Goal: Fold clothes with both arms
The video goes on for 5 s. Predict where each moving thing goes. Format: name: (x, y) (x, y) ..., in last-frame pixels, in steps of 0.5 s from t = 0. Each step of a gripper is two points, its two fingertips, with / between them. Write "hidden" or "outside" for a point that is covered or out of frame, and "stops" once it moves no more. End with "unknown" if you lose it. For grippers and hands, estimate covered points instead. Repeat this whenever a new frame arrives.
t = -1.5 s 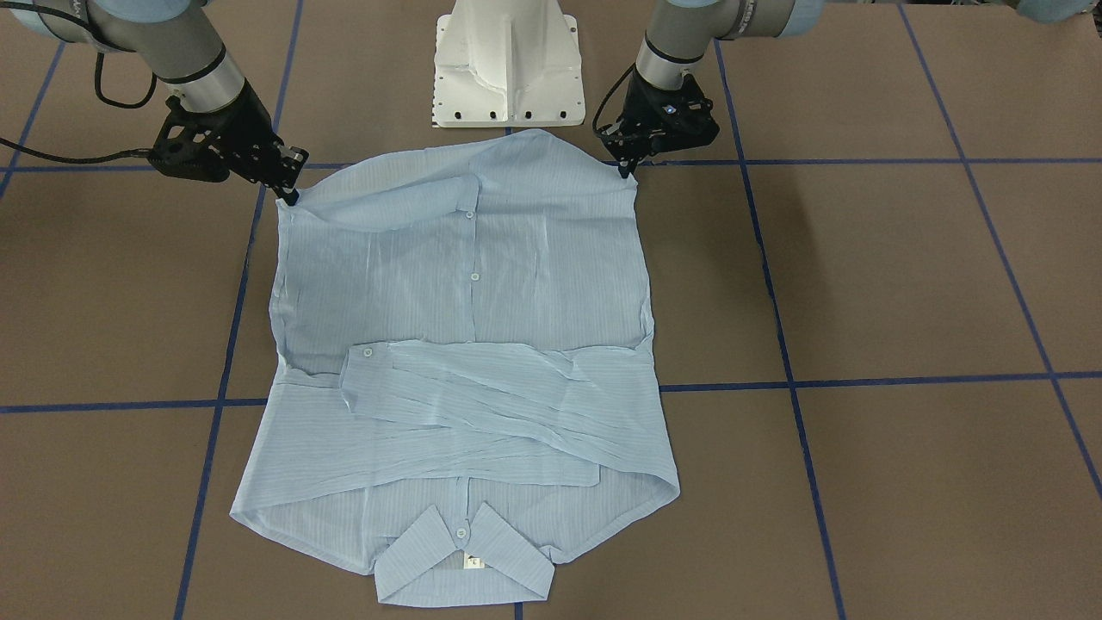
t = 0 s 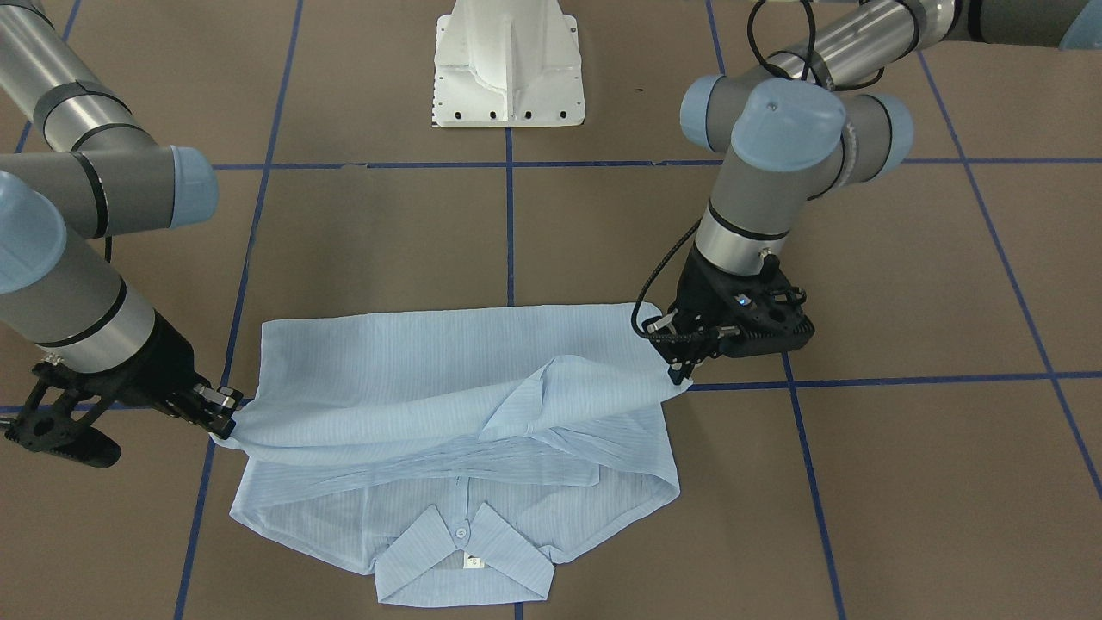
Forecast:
light blue shirt: (458, 441) (458, 442) (458, 442) (458, 443) (458, 443) (458, 443) (458, 443) (456, 441) (445, 419) (412, 331) (380, 243)
robot's left gripper: (676, 376)/(676, 376) (672, 450)/(672, 450) (674, 465)/(673, 466) (695, 460)/(651, 467) (705, 448)/(641, 458) (702, 438)/(640, 448) (708, 437)/(646, 447) (710, 436)/(649, 446) (710, 435)/(650, 445) (712, 419)/(652, 428) (690, 401)/(632, 409)
robot's right gripper: (227, 429)/(227, 429) (220, 455)/(220, 455) (232, 471)/(232, 471) (266, 476)/(227, 465) (295, 419)/(231, 407) (289, 357)/(230, 348) (301, 342)/(250, 336) (283, 338)/(279, 338) (258, 281)/(258, 281) (279, 139)/(279, 139) (343, 46)/(334, 48)

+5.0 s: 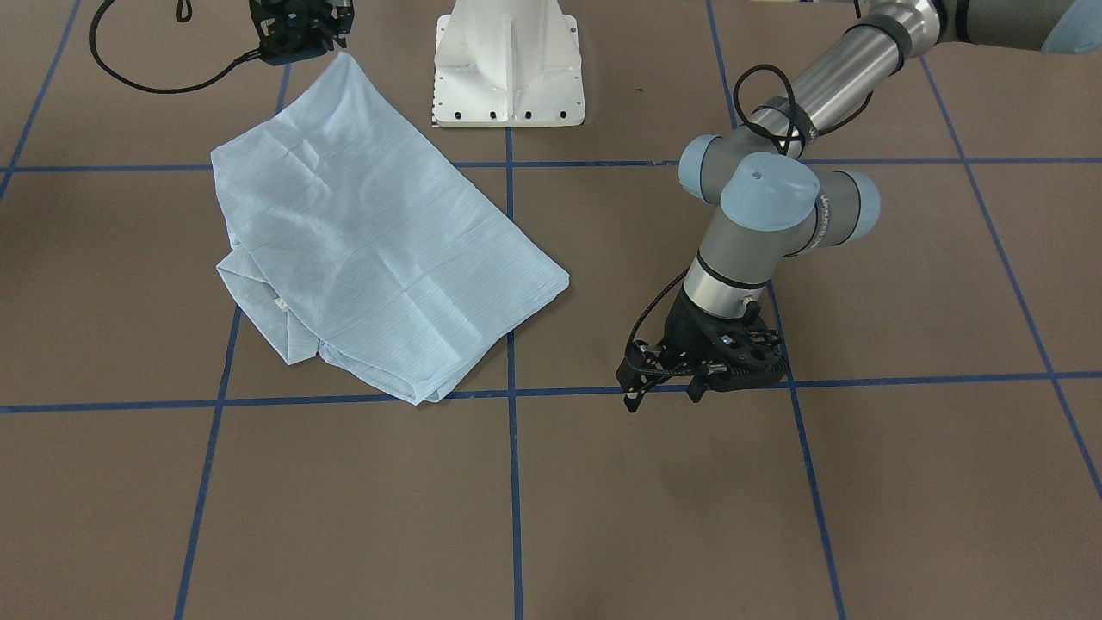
light blue shirt: (379, 239) (379, 242) (379, 245) (379, 245) (379, 245) (379, 245) (393, 259) (408, 274) (435, 314) (458, 352) (467, 367)
robot's left gripper: (689, 401)/(631, 408) (644, 357)/(587, 362) (580, 270)/(531, 278) (566, 256)/(523, 264) (563, 267)/(530, 273) (565, 280)/(540, 285) (548, 282)/(543, 283) (578, 332)/(577, 332) (590, 422)/(590, 422) (587, 499)/(586, 499) (595, 514)/(594, 514)
robot's right gripper: (345, 47)/(335, 49) (388, 83)/(340, 94) (371, 117)/(315, 129) (367, 124)/(311, 136) (365, 127)/(309, 138) (363, 128)/(308, 139) (358, 134)/(302, 144) (351, 144)/(294, 152) (346, 152)/(289, 161) (345, 164)/(288, 171) (345, 170)/(288, 177)

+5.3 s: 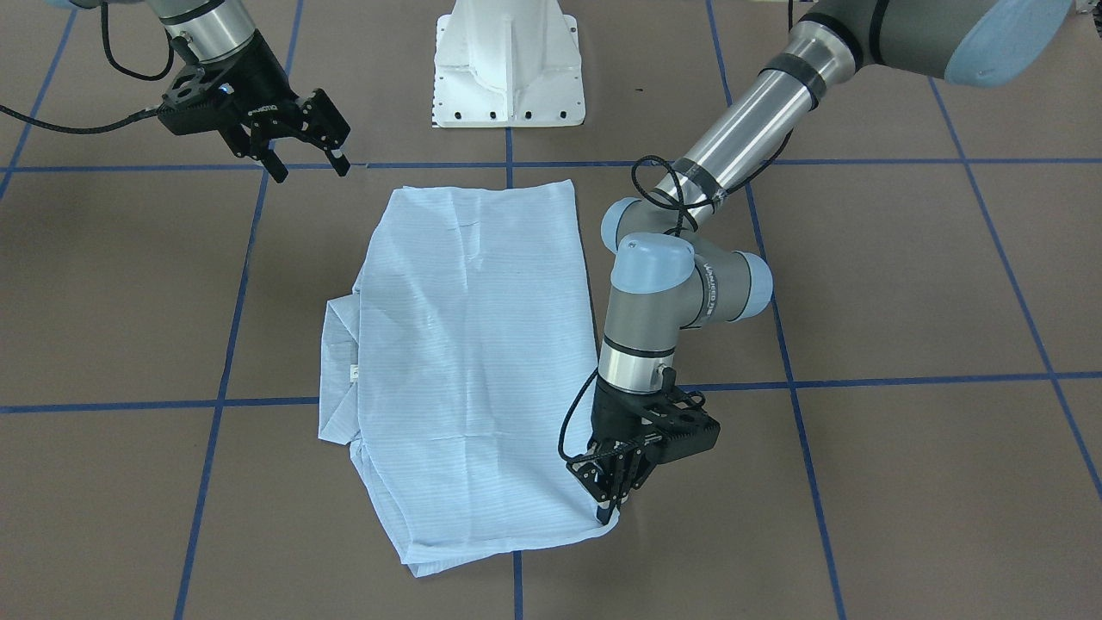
robot's left gripper: (606, 522)/(605, 522) (633, 515)/(594, 527) (643, 460)/(583, 467) (632, 336)/(574, 341) (601, 239)/(552, 246) (583, 214)/(538, 218) (577, 198)/(533, 202) (580, 198)/(538, 203) (578, 196)/(540, 201) (576, 196)/(541, 201) (569, 199)/(549, 202)
robot's right gripper: (345, 175)/(287, 181) (354, 185)/(296, 192) (351, 195)/(293, 200) stops

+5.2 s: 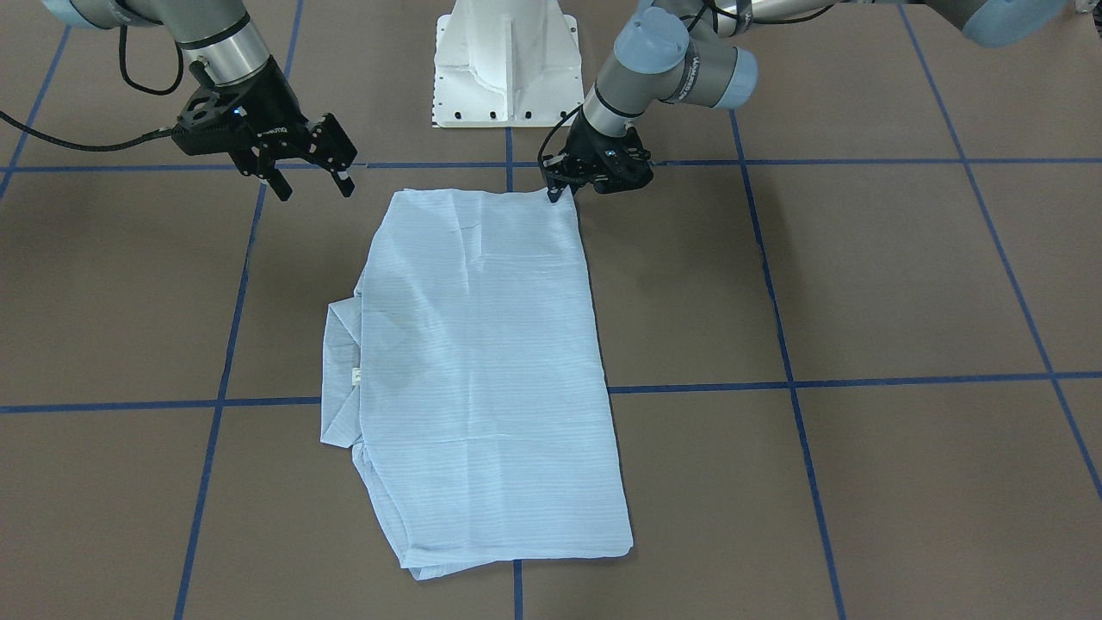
robot's left gripper: (566, 199)/(551, 201) (555, 198)/(554, 198) (549, 183)/(549, 183) stops
robot's right gripper: (349, 195)/(291, 199) (347, 196)/(290, 200) (374, 188)/(320, 187) (400, 192)/(352, 179) (439, 202)/(393, 180) (440, 204)/(398, 178) (435, 210)/(394, 183) (431, 216)/(390, 188) (430, 215)/(393, 189) (426, 211)/(406, 197) (423, 200)/(423, 200)

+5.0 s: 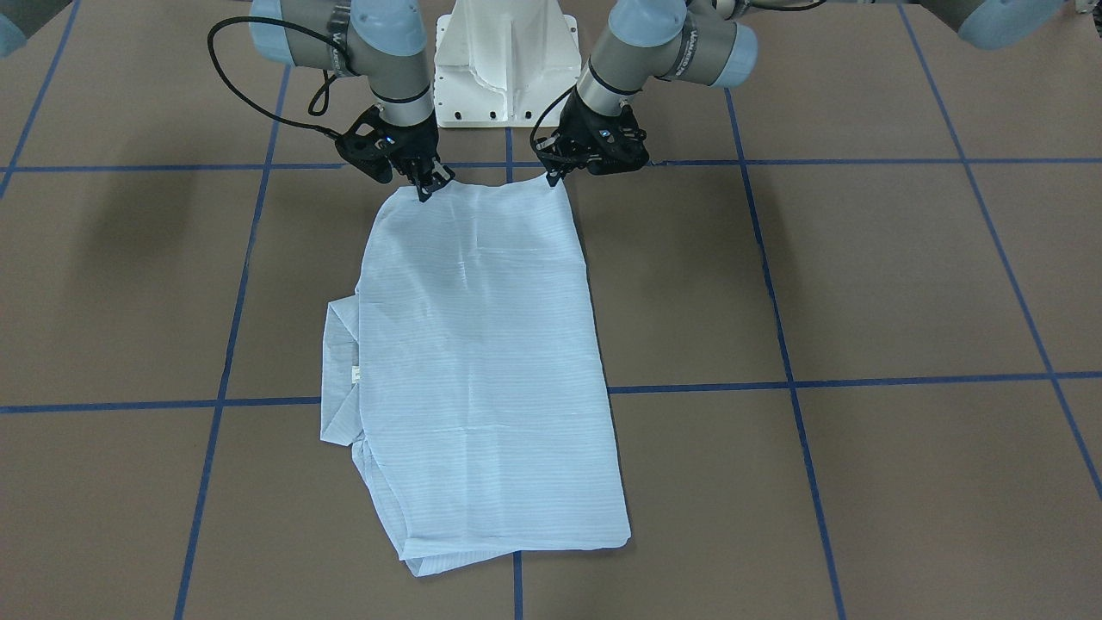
light blue shirt: (477, 372) (483, 324) (488, 277) (493, 244) (494, 267) (495, 289) (496, 309) (496, 315) (497, 318) stops
robot's left gripper: (552, 185)/(551, 185) (547, 176)/(547, 176) (542, 107)/(541, 107) (556, 48)/(556, 48) (563, 100)/(562, 100) (584, 182)/(583, 182) (598, 280)/(598, 281) (603, 306)/(602, 306) (599, 331)/(598, 331) (601, 346)/(600, 346) (612, 351)/(597, 355)
robot's right gripper: (424, 199)/(423, 199) (435, 172)/(434, 172) (444, 121)/(443, 121) (450, 74)/(450, 74) (442, 137)/(442, 136) (440, 194)/(439, 193) (439, 253)/(438, 253) (455, 329)/(454, 329) (462, 371)/(462, 371) (468, 394)/(467, 394) (473, 395)/(463, 392)

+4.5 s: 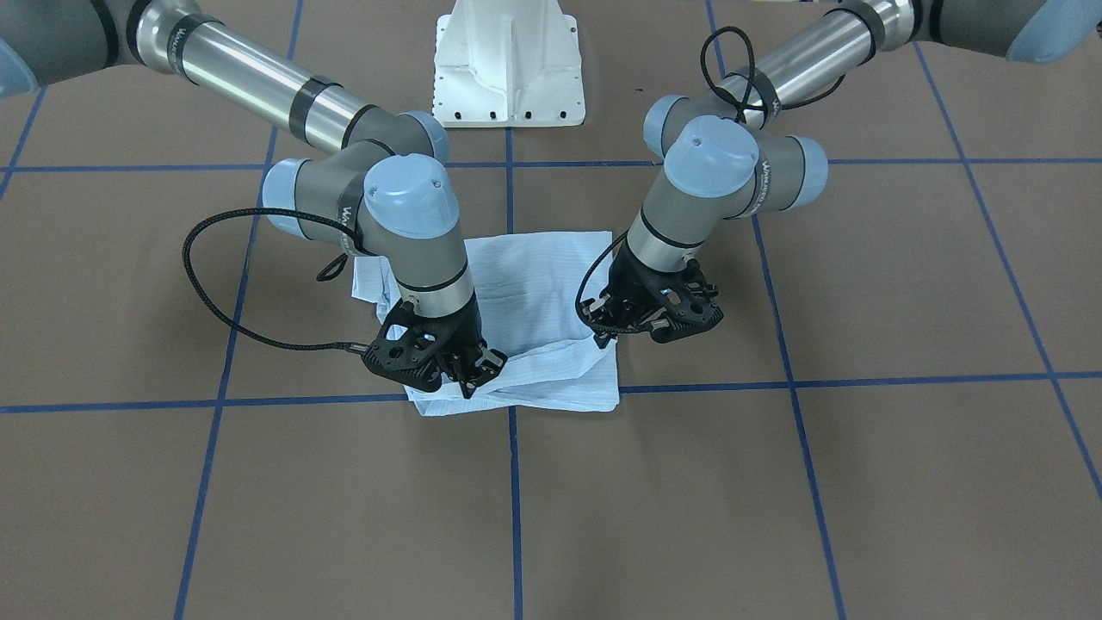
robot's left gripper: (601, 345)/(600, 345) (610, 351)/(598, 354) (667, 368)/(620, 384) (753, 376)/(698, 388) (939, 358)/(872, 350) outside/(1047, 282) outside/(1081, 266) outside outside stops
robot's right gripper: (468, 393)/(467, 393) (472, 395)/(465, 393) (470, 409)/(418, 391) (418, 432)/(353, 416) (195, 438)/(114, 442) outside outside outside outside outside outside

